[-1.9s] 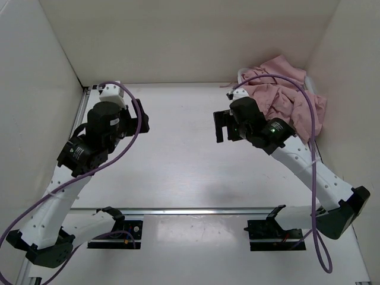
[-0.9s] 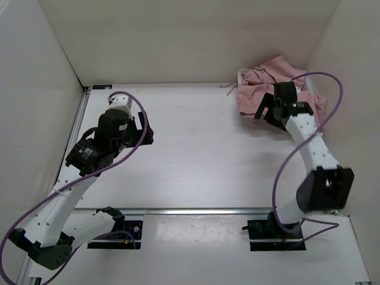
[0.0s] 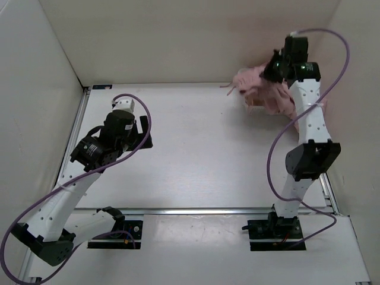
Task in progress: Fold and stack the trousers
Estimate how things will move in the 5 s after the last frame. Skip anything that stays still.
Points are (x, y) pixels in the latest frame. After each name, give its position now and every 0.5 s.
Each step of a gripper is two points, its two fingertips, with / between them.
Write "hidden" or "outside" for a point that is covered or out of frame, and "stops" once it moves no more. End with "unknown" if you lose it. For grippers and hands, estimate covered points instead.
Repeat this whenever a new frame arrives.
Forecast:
pink trousers: (278, 93) (240, 114) (236, 143) (236, 144) (223, 139) (191, 124) (159, 110) (182, 143) (195, 149) (204, 153) (202, 153)
robot's left gripper: (128, 139)/(150, 137) (127, 138)/(149, 134) (142, 140)/(153, 138) (181, 144)/(198, 143) (195, 153)/(195, 153) (187, 120)/(187, 120) (154, 81)/(154, 81) (207, 77)/(207, 77) (188, 144)/(196, 145) (171, 125)/(183, 124) (117, 144)/(130, 135)
robot's right gripper: (260, 75)/(260, 75) (228, 80)/(228, 80) (259, 149)/(264, 151) (241, 152)/(260, 161) (239, 147)/(249, 162) (242, 104)/(242, 104) (219, 106)/(222, 108) (248, 133)/(258, 141) (263, 127)/(280, 138) (232, 148)/(251, 153) (186, 151)/(205, 148)

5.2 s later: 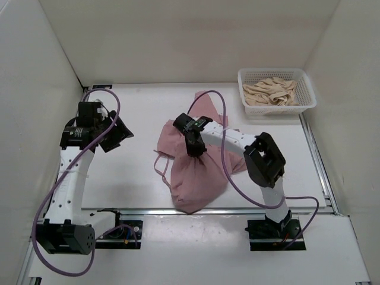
pink trousers: (202, 154) (212, 153) (212, 156) (212, 156) (212, 156) (212, 156) (211, 155) (207, 135) (208, 115) (202, 145) (198, 150)
robot's left gripper: (120, 144)/(133, 134) (157, 134)/(172, 129) (182, 139)/(195, 137) (188, 137)/(188, 137) (181, 111)/(194, 108) (190, 123)/(196, 122) (196, 123)/(196, 123) (146, 78)/(146, 78) (94, 65)/(94, 65) (109, 148)/(115, 144) (159, 107)/(174, 102)
robot's right gripper: (196, 156)/(196, 156) (266, 149)/(266, 149) (267, 163)/(267, 163) (266, 160)/(266, 160) (267, 158)/(267, 158) (267, 159)/(267, 159) (268, 159)/(268, 159) (268, 124)/(268, 124) (294, 89)/(294, 89) (284, 154)/(290, 160) (267, 138)/(272, 142)

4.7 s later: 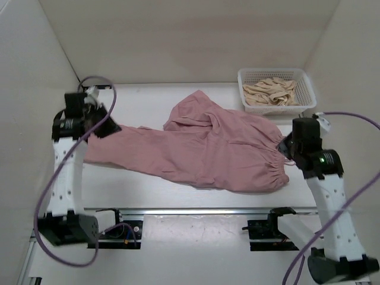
pink trousers: (199, 150) (198, 150) (198, 150) (198, 150) (198, 150) (198, 149) (197, 150) (194, 159) stops
robot's left gripper: (121, 129)/(121, 129) (162, 111)/(178, 106) (165, 111)/(178, 106) (175, 112)/(175, 112) (162, 112)/(177, 105) (177, 116)/(177, 116) (136, 83)/(136, 83) (133, 99)/(151, 93) (120, 105)/(137, 98) (132, 120)/(135, 119) (125, 119)/(139, 111)
robot's right gripper: (281, 145)/(281, 145) (268, 135)/(276, 143) (251, 137)/(263, 148) (258, 151)/(258, 151) (257, 148)/(260, 151) (255, 156)/(256, 157) (253, 164)/(253, 164) (257, 165)/(259, 167) (264, 131)/(275, 144) (261, 136)/(268, 148) (267, 142)/(267, 142)

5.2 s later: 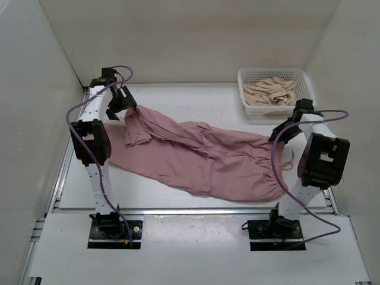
pink trousers: (194, 158) (194, 158) (196, 137) (189, 141) (184, 146) (183, 145) (182, 140) (180, 144) stops
robot's left gripper: (120, 119)/(135, 111) (130, 120)/(130, 120) (110, 71)/(110, 71) (103, 108)/(119, 98) (104, 114)/(119, 104) (125, 120)/(126, 120) (111, 71)/(112, 71) (102, 115)/(111, 108) (102, 116)/(115, 106) (113, 114)/(113, 114) (92, 89)/(107, 78)
robot's right gripper: (270, 140)/(270, 140) (271, 144)/(271, 144) (285, 123)/(285, 123) (287, 140)/(287, 140) (287, 141)/(287, 141) (287, 140)/(287, 140) (284, 145)/(284, 145) stops

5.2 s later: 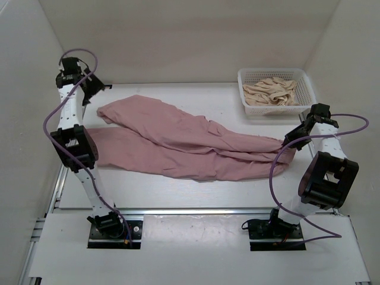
pink trousers: (179, 144) (179, 144) (178, 143) (179, 145) (180, 149) (180, 149) (181, 148) (180, 143) (180, 136) stops
robot's left gripper: (91, 101)/(103, 90) (101, 110)/(112, 100) (111, 112)/(111, 112) (103, 90)/(103, 90) (98, 134)/(110, 121) (91, 126)/(104, 113) (102, 135)/(103, 135) (93, 104)/(93, 104) (91, 109)/(103, 96) (97, 142)/(110, 130) (107, 137)/(107, 137)
robot's right gripper: (284, 145)/(284, 145) (283, 145)/(283, 145) (283, 145)/(283, 145) (285, 143)/(285, 143) (286, 144)/(286, 144) (285, 143)/(285, 143) (283, 143)/(283, 143) (282, 142)/(282, 142) (283, 142)/(283, 142) (289, 133)/(299, 150) (270, 170)/(278, 186)

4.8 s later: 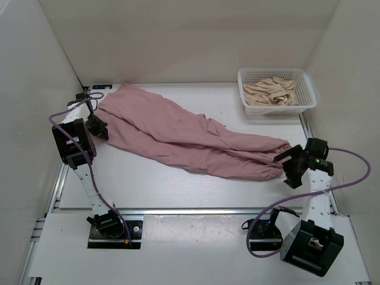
pink trousers: (180, 135) (180, 135) (181, 133) (188, 132) (189, 134) (190, 133) (182, 127) (179, 145) (179, 148) (187, 139) (191, 135)
robot's left gripper: (107, 139)/(107, 139) (106, 135)/(106, 135) (104, 130)/(104, 130) (93, 113)/(93, 113) (109, 153)/(121, 141) (113, 139)/(113, 139) (82, 100)/(82, 100) (69, 135)/(69, 135) (71, 127)/(71, 127) (89, 90)/(89, 90) (106, 92)/(118, 80)
robot's right gripper: (275, 162)/(285, 180) (270, 168)/(276, 181) (278, 153)/(278, 153) (290, 149)/(290, 149) (284, 163)/(284, 163) (284, 163)/(284, 163) (298, 134)/(298, 134) (292, 174)/(292, 174) (293, 180)/(293, 180) (295, 162)/(295, 162) (289, 135)/(305, 149)

